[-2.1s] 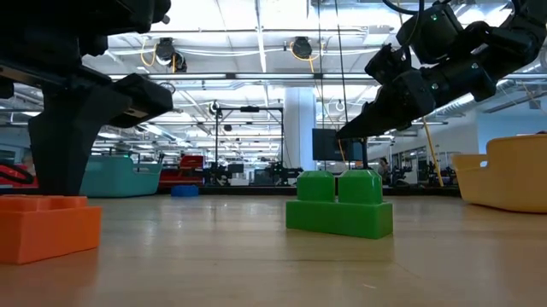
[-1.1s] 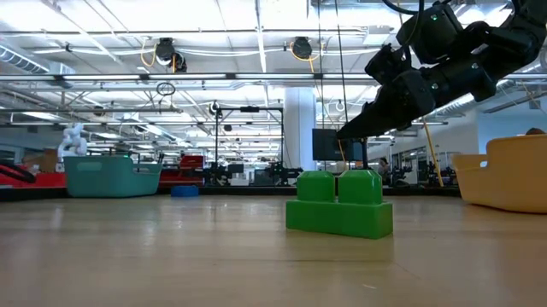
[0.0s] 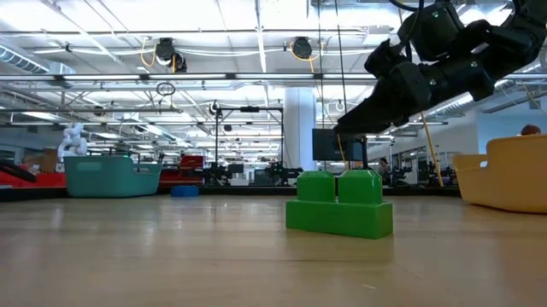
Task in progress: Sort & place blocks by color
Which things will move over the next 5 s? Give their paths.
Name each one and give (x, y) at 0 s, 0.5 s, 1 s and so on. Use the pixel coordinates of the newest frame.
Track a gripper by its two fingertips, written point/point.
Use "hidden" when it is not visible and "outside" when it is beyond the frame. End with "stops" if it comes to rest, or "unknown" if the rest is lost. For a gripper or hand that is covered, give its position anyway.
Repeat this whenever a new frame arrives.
robot's left gripper: outside outside (160, 92)/(167, 86) (276, 56)/(283, 43) (322, 47)/(331, 32) (325, 22)/(330, 1) (322, 30)/(328, 14) (320, 37)/(326, 24) (323, 30)/(328, 14) stops
robot's right gripper: (336, 124)/(333, 132) (335, 117)/(331, 125) (339, 100)/(336, 111) (376, 88)/(366, 103) (405, 71)/(388, 83) (492, 80)/(463, 100) outside outside outside outside outside

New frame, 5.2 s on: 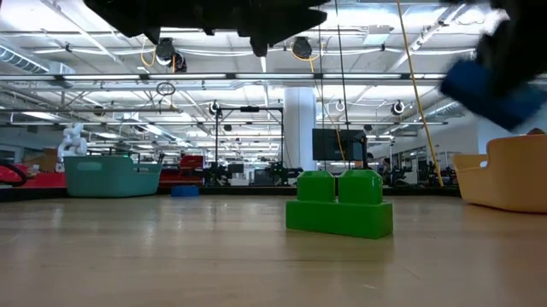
blue block: (493, 94) (416, 73) (339, 53) (322, 52) (317, 52) (298, 58) (253, 73) (208, 88) (165, 104) (132, 118) hidden
robot's left gripper: (326, 14)/outside (324, 14)/outside (323, 27)/outside (317, 44)/(333, 23) (316, 44)/(325, 35) (315, 43)/(323, 37) (299, 30)/(308, 26) (228, 58)/(238, 58) (161, 104)/(172, 107) (134, 113)/(147, 117) (125, 118)/(148, 124)
robot's right gripper: (490, 102)/(481, 115) (380, 46)/(377, 48) (335, 60)/(333, 59) (315, 54)/(312, 56) (311, 58)/(309, 60) (308, 57)/(307, 58) (308, 72)/(311, 69) (310, 83)/(315, 76) (318, 87)/(322, 77) (338, 58)/(344, 53) (345, 51)/(352, 47)

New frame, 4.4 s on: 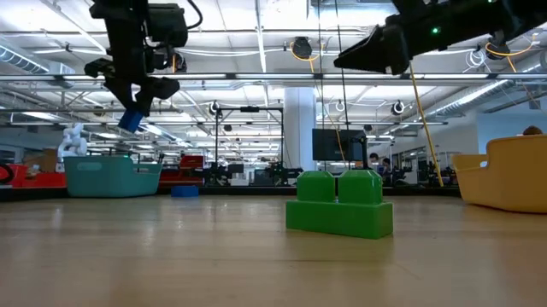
robot's left gripper: (134, 112)/(147, 116) (126, 118)/(148, 124) (174, 116)/(195, 114) (177, 163)/(194, 164) (177, 181)/(193, 182) (176, 185)/(191, 187) (174, 186)/(189, 189) (175, 188)/(190, 190) (175, 178)/(191, 180) (180, 183)/(196, 182) (179, 183)/(195, 184)
robot's right gripper: (334, 63)/(339, 58) (345, 51)/(352, 47) (345, 51)/(352, 47) (344, 54)/(351, 49) (344, 53)/(351, 49) (344, 52)/(351, 48) (344, 52)/(351, 48) (344, 47)/(351, 44) stops

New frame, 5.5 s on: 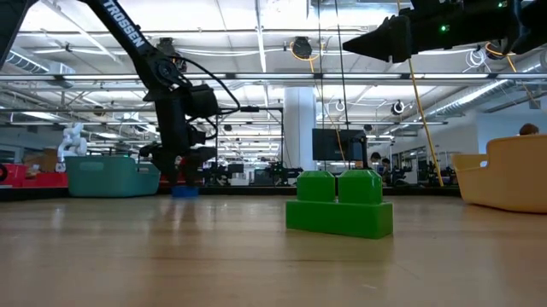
blue block: (185, 191) (186, 191) (190, 191) (194, 191) (195, 191) (196, 191) (197, 176) (151, 142) hidden hidden hidden
robot's left gripper: (176, 186)/(191, 189) (178, 188)/(193, 191) (179, 198)/(194, 200) (181, 197)/(197, 198) (188, 191)/(204, 193) (188, 197)/(204, 199) (195, 190)/(204, 191) (145, 133)/(156, 135) (116, 137)/(134, 143) (124, 132)/(134, 127) (35, 101)/(36, 88)

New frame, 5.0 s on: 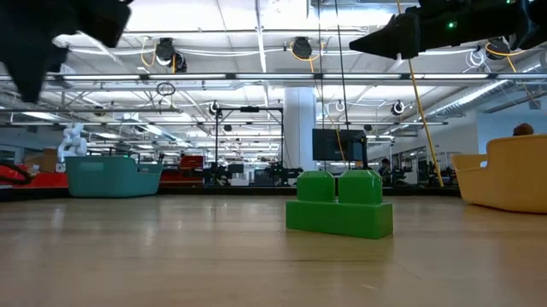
robot's left gripper: (35, 101)/(36, 88) outside outside (4, 143)/outside outside outside (84, 90)/(84, 87) (225, 66)/(227, 63) (237, 131)/(248, 132) (280, 93)/(294, 84) (288, 80)/(298, 70)
robot's right gripper: (350, 45)/(357, 43) (351, 33)/(357, 34) (351, 33)/(357, 34) (351, 35)/(357, 35) (351, 35)/(357, 35) (351, 38)/(357, 37) (351, 39)/(356, 44) (344, 27)/(344, 35) (336, 25)/(334, 39) (344, 52)/(346, 75) (329, 124)/(337, 145)

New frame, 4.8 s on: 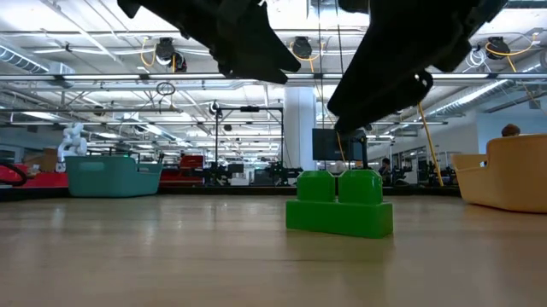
green block: (339, 206) (339, 206) (345, 203) (396, 150) hidden hidden hidden hidden hidden hidden hidden
robot's left gripper: (288, 80)/(298, 69) (286, 83)/(297, 74) (285, 84)/(296, 73) (282, 89)/(293, 79) (280, 91)/(291, 82) (280, 90)/(289, 79) (280, 89)/(289, 78) (282, 86)/(292, 73) (286, 74)/(297, 56) (283, 78)/(292, 62) (279, 84)/(289, 67)
robot's right gripper: (335, 106)/(341, 126) (334, 174)/(341, 183) (359, 229)/(364, 221) (403, 185)/(401, 180) (487, 94)/(487, 94) outside outside (501, 40)/(475, 73) outside/(545, 116) outside outside

